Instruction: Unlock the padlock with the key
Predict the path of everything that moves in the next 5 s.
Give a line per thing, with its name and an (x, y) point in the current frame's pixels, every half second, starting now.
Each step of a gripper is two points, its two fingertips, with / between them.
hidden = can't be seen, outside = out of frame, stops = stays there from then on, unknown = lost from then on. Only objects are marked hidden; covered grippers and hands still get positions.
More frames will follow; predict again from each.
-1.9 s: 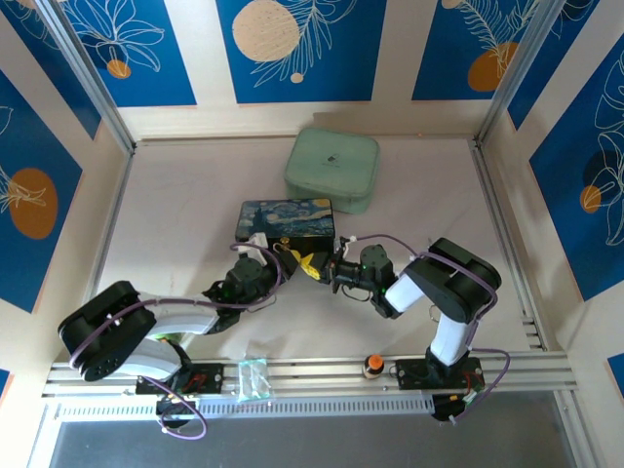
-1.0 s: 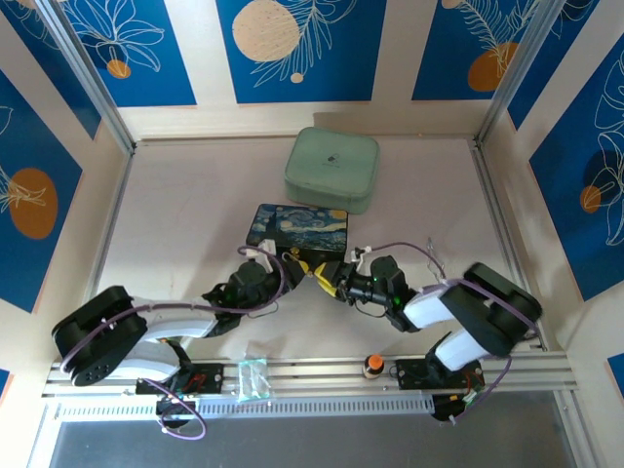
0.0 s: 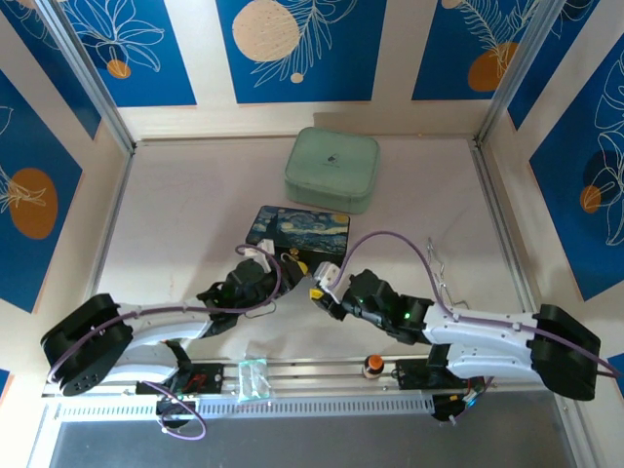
small brass padlock: (296, 264) (296, 268) (297, 273) stops
small silver key: (310, 275) (308, 279) (309, 283) (311, 284) (309, 283) stops
robot's left gripper: (302, 269)/(304, 267) (300, 272)/(301, 271) (302, 280)/(303, 279) (304, 281)/(305, 279) (304, 280)/(305, 279) (302, 279)/(303, 278) (302, 279)/(303, 278) (302, 280)/(303, 279) (300, 283)/(302, 282) (297, 283)/(302, 282) (291, 287)/(299, 285)
robot's right gripper: (314, 289)/(320, 279) (304, 288)/(308, 279) (310, 290)/(316, 280) (312, 292)/(317, 283) (313, 284)/(315, 282) (311, 283)/(311, 283) (310, 286)/(311, 284) (308, 292)/(315, 284) (322, 298)/(332, 288) (336, 284)/(349, 277) (347, 279)/(360, 275)

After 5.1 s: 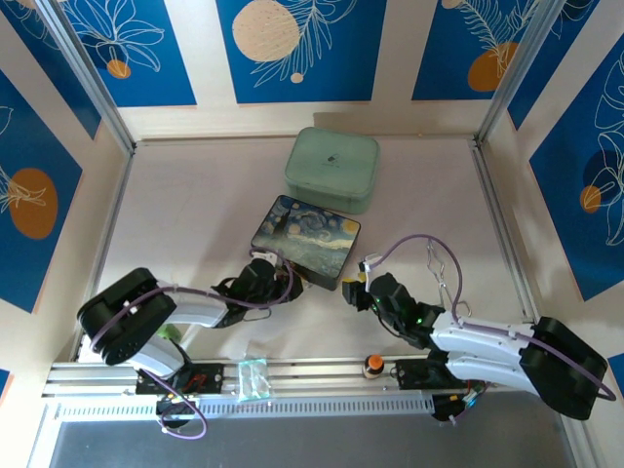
small brass padlock: (297, 276) (301, 276) (305, 270) (302, 268) (298, 266) (299, 268) (303, 268) (298, 270) (290, 273) (282, 276) (280, 277)
small silver key: (306, 287) (309, 285) (314, 279) (312, 278) (310, 277) (310, 278) (312, 277) (305, 279) (294, 283) (284, 288) (284, 288)
robot's left gripper: (292, 286)/(301, 284) (294, 280)/(305, 278) (300, 273)/(306, 272) (293, 273)/(299, 273) (276, 286)/(285, 286) (287, 277)/(300, 279) (296, 267)/(307, 268) (299, 268)/(304, 268) (289, 272)/(295, 272) (272, 276)/(278, 277) (271, 276)/(278, 277)
robot's right gripper: (347, 279)/(361, 274) (353, 274)/(366, 270) (357, 273)/(370, 269) (356, 274)/(369, 271) (343, 272)/(356, 268) (346, 265)/(360, 260) (352, 266)/(365, 262) (351, 268)/(364, 265) (345, 268)/(358, 264) (344, 267)/(357, 264) (337, 272)/(349, 268)

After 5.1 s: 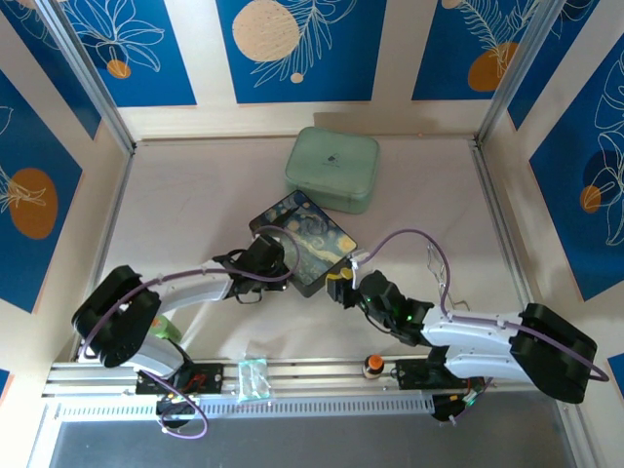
Starry Night tin box: (302, 243) (303, 247) (303, 248) (303, 247) (307, 239) (311, 232) stops
small brass padlock: (280, 278) (285, 283) (288, 286) (287, 286) (292, 282) (299, 279) (300, 279) (300, 279) (298, 279) (299, 280) (303, 279)
small silver key: (284, 289) (290, 294) (294, 296) (292, 296) (292, 295) (296, 292) (297, 292) (297, 292) (295, 292) (297, 293) (301, 292)
robot's left gripper: (274, 278)/(281, 278) (278, 286)/(289, 286) (278, 282)/(289, 282) (250, 261)/(266, 257) (245, 275)/(258, 271) (259, 276)/(271, 273) (261, 275)/(273, 271) (259, 279)/(271, 275) (258, 279)/(270, 276) (257, 279)/(270, 276) (259, 272)/(272, 269)
robot's right gripper: (331, 275)/(344, 270) (331, 281)/(344, 275) (321, 295)/(334, 286) (280, 298)/(294, 289) (294, 277)/(304, 273) (311, 274)/(324, 271) (295, 275)/(309, 273) (301, 281)/(312, 279) (297, 281)/(306, 279) (310, 284)/(314, 283) (306, 280)/(322, 277)

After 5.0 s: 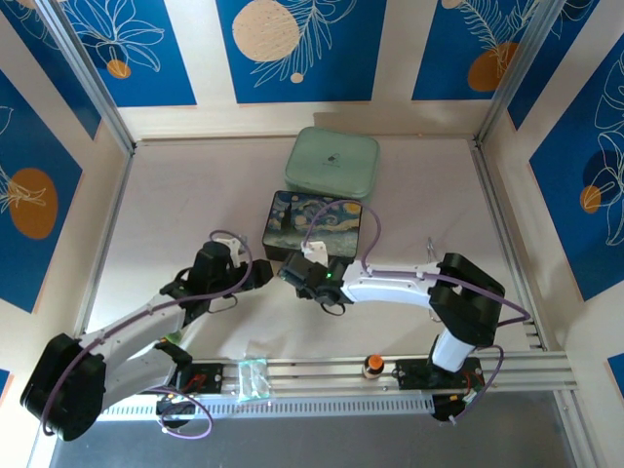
Starry Night tin box: (312, 230) (312, 230) (312, 230) (311, 231) (312, 233) (314, 233) (316, 232) (318, 232) (320, 229) (324, 227) (329, 225)
small brass padlock: (303, 279) (305, 279) (303, 279) (302, 279) (305, 280) (302, 279) (299, 278) (298, 273) (304, 268) (309, 265) (318, 261)
small silver key: (301, 292) (303, 292) (301, 292) (300, 293) (301, 295) (295, 293) (289, 290) (287, 282) (292, 278) (296, 274) (305, 269)
robot's left gripper: (259, 272)/(272, 269) (261, 265)/(275, 263) (261, 262)/(276, 260) (259, 264)/(274, 262) (259, 230)/(282, 230) (259, 229)/(279, 230) (268, 229)/(281, 229) (270, 228)/(280, 229) (272, 227)/(281, 228) (277, 228)/(286, 228) (279, 227)/(288, 228)
robot's right gripper: (306, 280)/(322, 277) (308, 285)/(322, 285) (299, 282)/(313, 282) (297, 280)/(300, 280) (308, 286)/(309, 287) (302, 283)/(304, 283) (300, 280)/(301, 281) (299, 274)/(299, 275) (306, 272)/(306, 272) (308, 268)/(308, 269) (316, 264)/(316, 265)

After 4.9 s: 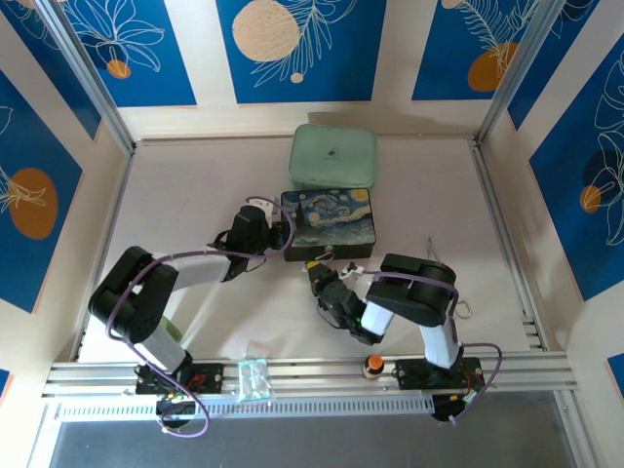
Starry Night tin box: (329, 225) (331, 223) (329, 225) (329, 226) (332, 225) (333, 221) (334, 218) stops
small brass padlock: (316, 261) (324, 259) (328, 260) (329, 260) (327, 259) (328, 257) (329, 255) (330, 255) (335, 255) (339, 256) (343, 259)
small silver key: (303, 270) (311, 268) (316, 269) (317, 270) (316, 268) (317, 266) (318, 265) (320, 265) (325, 264) (332, 268) (344, 273)
robot's left gripper: (279, 227)/(288, 228) (282, 228)/(291, 229) (271, 231)/(287, 235) (297, 241)/(313, 262) (296, 233)/(308, 253) (299, 236)/(306, 250) (300, 235)/(307, 248) (301, 236)/(307, 247) (305, 236)/(310, 246) stops
robot's right gripper: (315, 263)/(315, 264) (324, 262)/(325, 263) (327, 264)/(327, 266) (326, 264)/(326, 265) (322, 263)/(323, 264) (324, 260)/(324, 261) (327, 259)/(327, 260) (327, 258)/(327, 259) (337, 259)/(337, 260) (338, 259)/(339, 263) (356, 264)/(361, 269)

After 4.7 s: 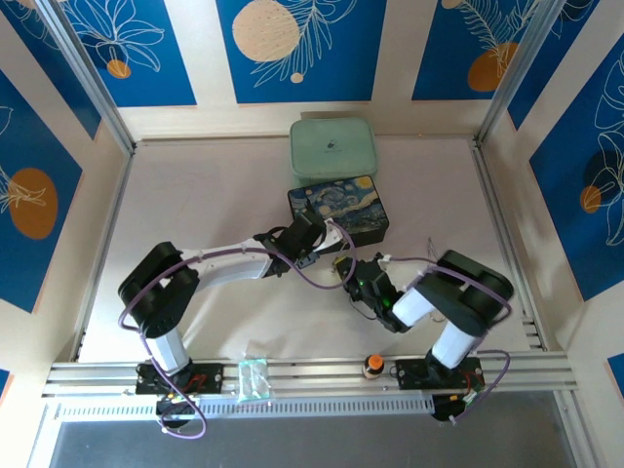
small silver key: (334, 270) (350, 274) (356, 276) (355, 275) (354, 275) (354, 275) (354, 275) (355, 274) (359, 272) (357, 271) (354, 271)
robot's right gripper: (343, 262)/(344, 266) (365, 268)/(373, 276) (368, 257)/(378, 261) (357, 259)/(367, 259) (346, 267)/(356, 266) (351, 268)/(357, 266) (363, 269)/(372, 268) (360, 281)/(372, 281) (355, 261)/(366, 262) (357, 253)/(368, 254) (351, 251)/(362, 251)

